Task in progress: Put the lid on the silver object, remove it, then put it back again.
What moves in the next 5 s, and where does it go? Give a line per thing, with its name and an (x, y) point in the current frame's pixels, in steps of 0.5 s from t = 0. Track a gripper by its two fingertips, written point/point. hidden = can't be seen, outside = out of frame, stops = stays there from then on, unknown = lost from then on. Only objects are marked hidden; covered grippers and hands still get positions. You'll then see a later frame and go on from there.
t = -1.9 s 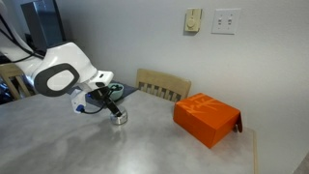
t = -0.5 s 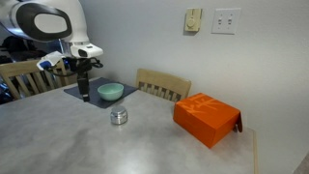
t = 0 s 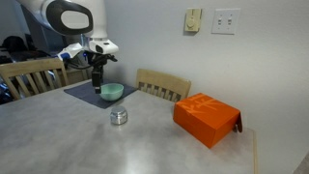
gripper: (99, 93)/(101, 83) (112, 91)/(116, 83) (120, 101)/(125, 93) (120, 106)/(124, 97) (120, 108)/(124, 99) (119, 111)/(124, 102) (118, 113)/(124, 103) (116, 115)/(123, 104) (115, 116)/(122, 106) stops

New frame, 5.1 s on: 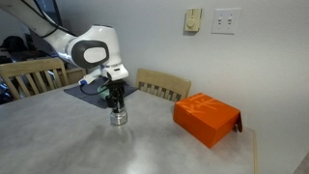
silver lid: (118, 109) (109, 103) (98, 113) (91, 120) stops
gripper: (117, 112)/(121, 104) (108, 107)/(112, 99) (92, 115)/(97, 107) (88, 127)/(93, 118) (90, 127)/(94, 118) (89, 129)/(94, 117) (91, 126)/(96, 114) (91, 122)/(96, 111) (91, 120)/(96, 109) (91, 122)/(98, 110) (88, 126)/(96, 114)

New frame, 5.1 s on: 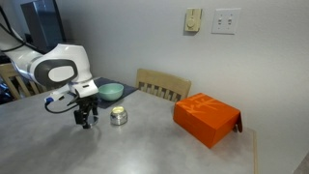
silver lid: (91, 121) (90, 121) (89, 120) (90, 119) (90, 119) (90, 119) (91, 121) (93, 118) (100, 107) (107, 95) (118, 90)
gripper: (87, 127)/(95, 115) (86, 128)/(94, 116) (85, 128)/(93, 116) (86, 127)/(94, 115) (87, 124)/(94, 112) (87, 124)/(94, 113) (88, 126)/(95, 115) (91, 123)/(96, 115) (99, 111)/(104, 103) (106, 98)/(111, 90) (118, 93)/(123, 85)

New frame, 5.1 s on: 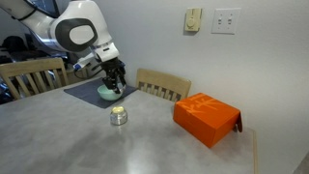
silver lid: (119, 89) (118, 98) (117, 105) (117, 107) (118, 107) (119, 108) (120, 107) (120, 107) stops
gripper: (119, 93)/(124, 85) (117, 102)/(123, 93) (114, 110)/(120, 101) (115, 112)/(121, 104) (116, 112)/(122, 103) (117, 113)/(124, 104) (118, 112)/(125, 104) (118, 112)/(124, 103) stops

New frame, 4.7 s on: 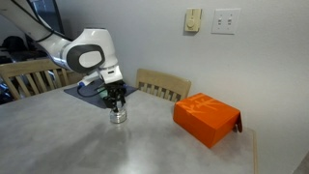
silver lid: (119, 107) (118, 107) (116, 106) (113, 106) (112, 106) (111, 105) (110, 104) (109, 99) (106, 103) stops
silver candle jar: (118, 116) (117, 115) (115, 115) (113, 115) (112, 115) (110, 114) stops
gripper: (117, 111)/(123, 103) (116, 111)/(122, 103) (114, 111)/(120, 103) (112, 111)/(118, 103) (111, 111)/(117, 103) (110, 110)/(116, 102) (108, 109)/(114, 100) (109, 103)/(114, 94) (105, 107)/(111, 99) (101, 109)/(108, 102) (103, 106)/(110, 99)

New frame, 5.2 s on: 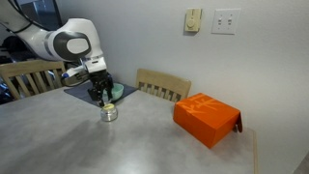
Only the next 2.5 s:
silver lid: (105, 101) (108, 104) stops
gripper: (103, 105)/(110, 98) (106, 109)/(113, 102) (108, 110)/(115, 104) (107, 111)/(115, 103) (105, 103)/(113, 93) (100, 94)/(108, 84)

